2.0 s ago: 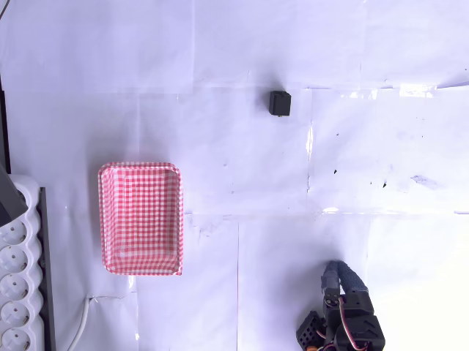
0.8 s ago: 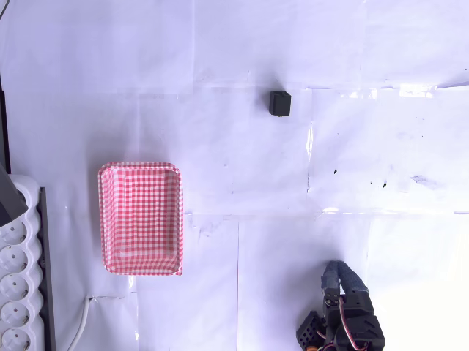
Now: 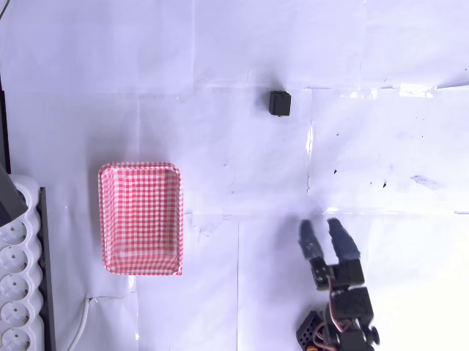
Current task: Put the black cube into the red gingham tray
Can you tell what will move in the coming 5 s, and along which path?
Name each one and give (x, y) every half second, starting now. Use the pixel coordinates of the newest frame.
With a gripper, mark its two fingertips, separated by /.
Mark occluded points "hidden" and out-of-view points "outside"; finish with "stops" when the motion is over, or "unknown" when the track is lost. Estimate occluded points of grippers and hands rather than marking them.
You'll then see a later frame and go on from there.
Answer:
black cube: (280, 103) (280, 103) (280, 103) (280, 103) (280, 103) (280, 103) (280, 103) (285, 99) (262, 125) (198, 191) (143, 232)
robot gripper: (306, 221)/(332, 219) (270, 194)/(324, 178) (256, 157)/(311, 136) (248, 131)/(303, 110) (245, 112)/(302, 90) (243, 105)/(300, 83) (245, 103)/(300, 82) (263, 90)/(297, 82) (245, 116)/(271, 110) (184, 188)/(207, 179) (129, 233)/(154, 219)

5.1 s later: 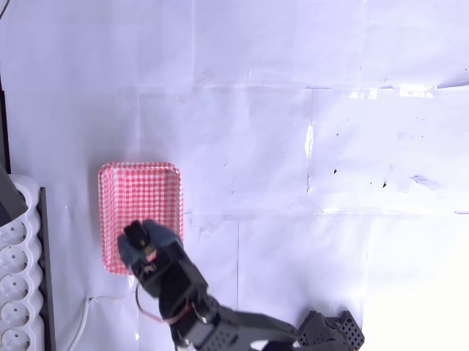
black cube: (137, 235) (137, 222) (133, 228) (136, 238) stops
robot gripper: (122, 237)/(147, 222) (123, 233)/(151, 211) (111, 260)/(154, 217) (163, 269)/(205, 228) (332, 238)/(344, 236) (336, 256)/(343, 257) (333, 262)/(341, 262) stops

